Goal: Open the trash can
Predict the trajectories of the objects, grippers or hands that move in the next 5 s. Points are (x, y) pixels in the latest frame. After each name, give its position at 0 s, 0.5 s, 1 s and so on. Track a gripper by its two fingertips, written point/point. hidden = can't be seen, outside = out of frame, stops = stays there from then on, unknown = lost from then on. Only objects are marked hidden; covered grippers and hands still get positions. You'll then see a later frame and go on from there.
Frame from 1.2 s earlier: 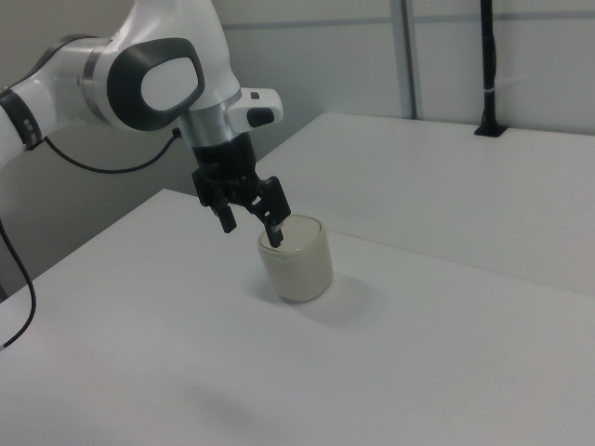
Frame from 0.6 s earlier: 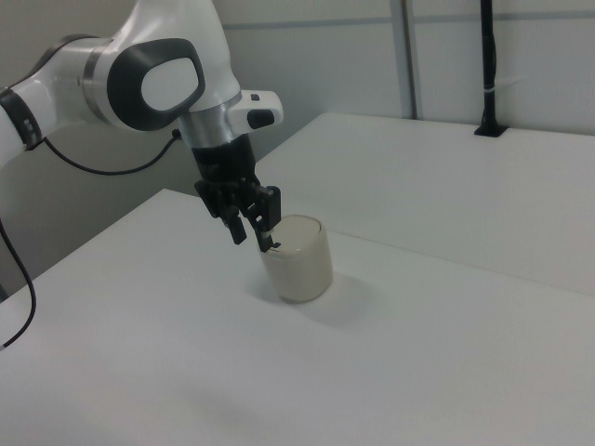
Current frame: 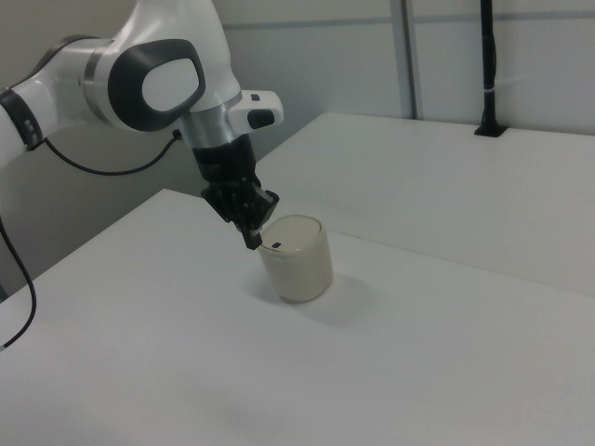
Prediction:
cream trash can lid: (291, 233) (291, 233) (291, 233) (291, 233) (291, 233) (291, 233) (293, 222) (296, 208) (297, 202) stops
gripper: (256, 246)/(256, 246) (271, 238)/(271, 238) (285, 232)/(285, 232) (290, 236)/(290, 236) (282, 240)/(281, 240) (278, 243)/(278, 243) (275, 234)/(274, 234) (252, 226)/(251, 226) (254, 241)/(252, 241) (270, 244)/(243, 239) (275, 243)/(232, 235)

